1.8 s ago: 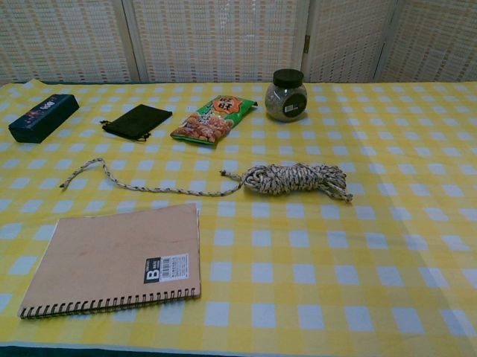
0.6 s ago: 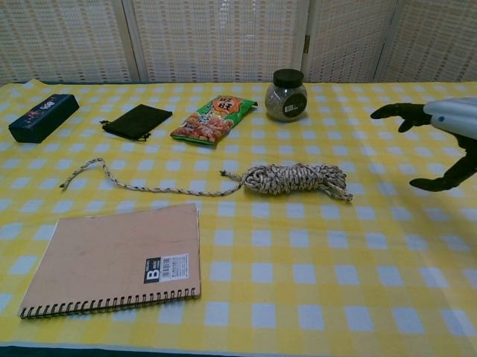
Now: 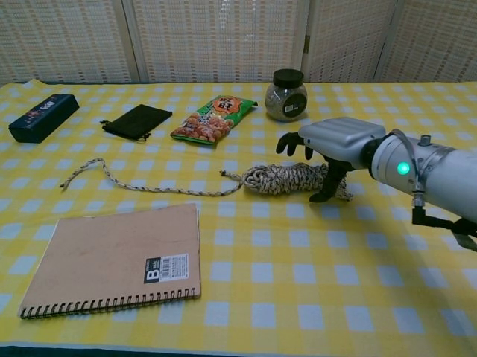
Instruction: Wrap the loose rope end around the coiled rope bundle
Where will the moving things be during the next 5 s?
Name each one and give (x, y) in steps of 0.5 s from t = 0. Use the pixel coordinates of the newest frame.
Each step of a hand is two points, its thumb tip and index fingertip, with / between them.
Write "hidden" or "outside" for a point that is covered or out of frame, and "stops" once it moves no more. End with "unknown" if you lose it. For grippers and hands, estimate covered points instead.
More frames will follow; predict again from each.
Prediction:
coiled speckled rope: (272, 180) (272, 180) (272, 180) (277, 172) (286, 162) (295, 159) (300, 160) (301, 161) (300, 163) (300, 164) (300, 154)
left robot hand: outside outside outside outside (78, 155)/(97, 126) (92, 167)/(107, 142) (103, 180)/(112, 162) (92, 178)/(97, 166) (89, 177)/(89, 170) (90, 176)/(90, 172) (91, 156)/(91, 152)
right robot hand: (311, 199)/(278, 152) (301, 195)/(279, 161) (295, 190)/(283, 167) (300, 177)/(291, 157) (312, 165)/(302, 146) (323, 161)/(313, 143) (328, 163)/(317, 144) (329, 164)/(318, 145) (328, 166)/(317, 147) (326, 168)/(316, 149) (322, 159)/(313, 138)

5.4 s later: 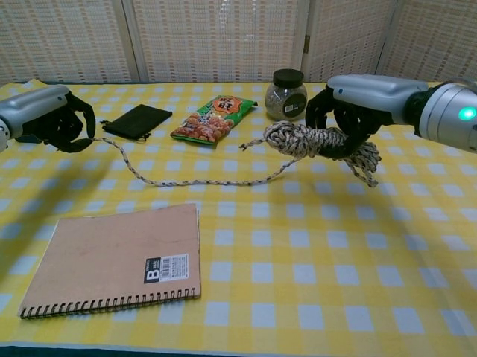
coiled speckled rope: (300, 147) (262, 169) (230, 178) (214, 170) (192, 166) (202, 113) (244, 66) (277, 39) (267, 72) (233, 139) (211, 169)
left robot hand: (91, 141)/(91, 136) (132, 83)/(132, 78) (186, 29)/(185, 24) (173, 20)/(172, 13) (163, 25)/(162, 18) (141, 80)/(142, 73) (104, 127)/(105, 121) (82, 148)/(83, 143) (101, 119)/(102, 114) (141, 74)/(141, 69) (185, 42)/(184, 37)
right robot hand: (319, 151)/(311, 130) (278, 182)/(268, 157) (237, 196)/(230, 170) (218, 187)/(215, 162) (192, 183)/(193, 160) (201, 122)/(210, 97) (245, 57)/(256, 36) (281, 23)/(291, 3) (272, 71)/(274, 37) (242, 148)/(231, 102) (216, 182)/(208, 143)

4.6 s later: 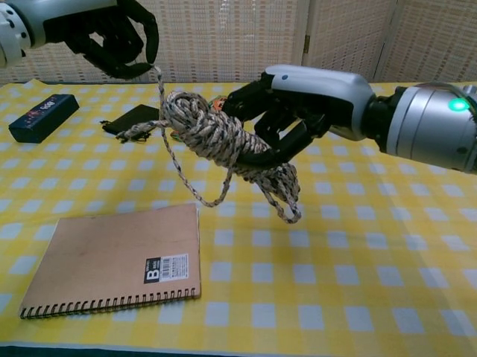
coiled speckled rope: (227, 150) (206, 174) (177, 170) (194, 126) (234, 64) (256, 45) (272, 39) (261, 60) (233, 101) (212, 144) (198, 150)
left robot hand: (151, 66)/(151, 62) (193, 36)/(192, 30) (204, 48)/(204, 43) (206, 79)/(206, 73) (152, 101)/(152, 95) (123, 115)/(123, 110) (108, 119)/(108, 114) (119, 106)/(119, 101) (139, 86)/(139, 82) (158, 63)/(158, 59) (174, 60)/(175, 55)
right robot hand: (237, 158)/(224, 113) (210, 187)/(203, 150) (176, 183)/(183, 151) (183, 129)/(200, 100) (230, 65)/(249, 45) (256, 38)/(273, 18) (271, 29)/(285, 5) (261, 62)/(267, 21) (237, 112)/(232, 62) (217, 154)/(207, 115) (198, 159)/(199, 126)

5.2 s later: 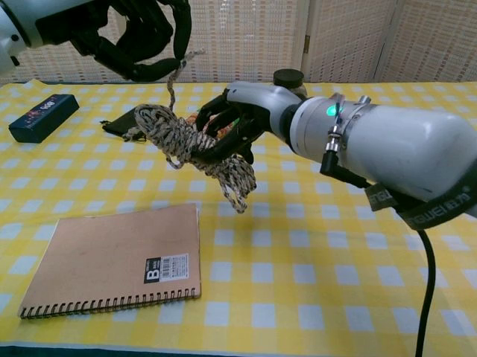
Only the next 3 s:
coiled speckled rope: (195, 148) (174, 155) (177, 129) (200, 89) (233, 81) (285, 66) (321, 60)
left robot hand: (179, 63)/(180, 57) (200, 74)/(200, 69) (202, 96)/(202, 90) (165, 100)/(165, 95) (113, 118)/(141, 94) (54, 124)/(68, 103) (3, 134)/(19, 107)
right robot hand: (192, 155)/(198, 126) (171, 161)/(180, 133) (170, 132)/(187, 110) (192, 94)/(208, 68) (231, 87)/(239, 55) (283, 72)/(288, 36) (319, 66)/(323, 29)

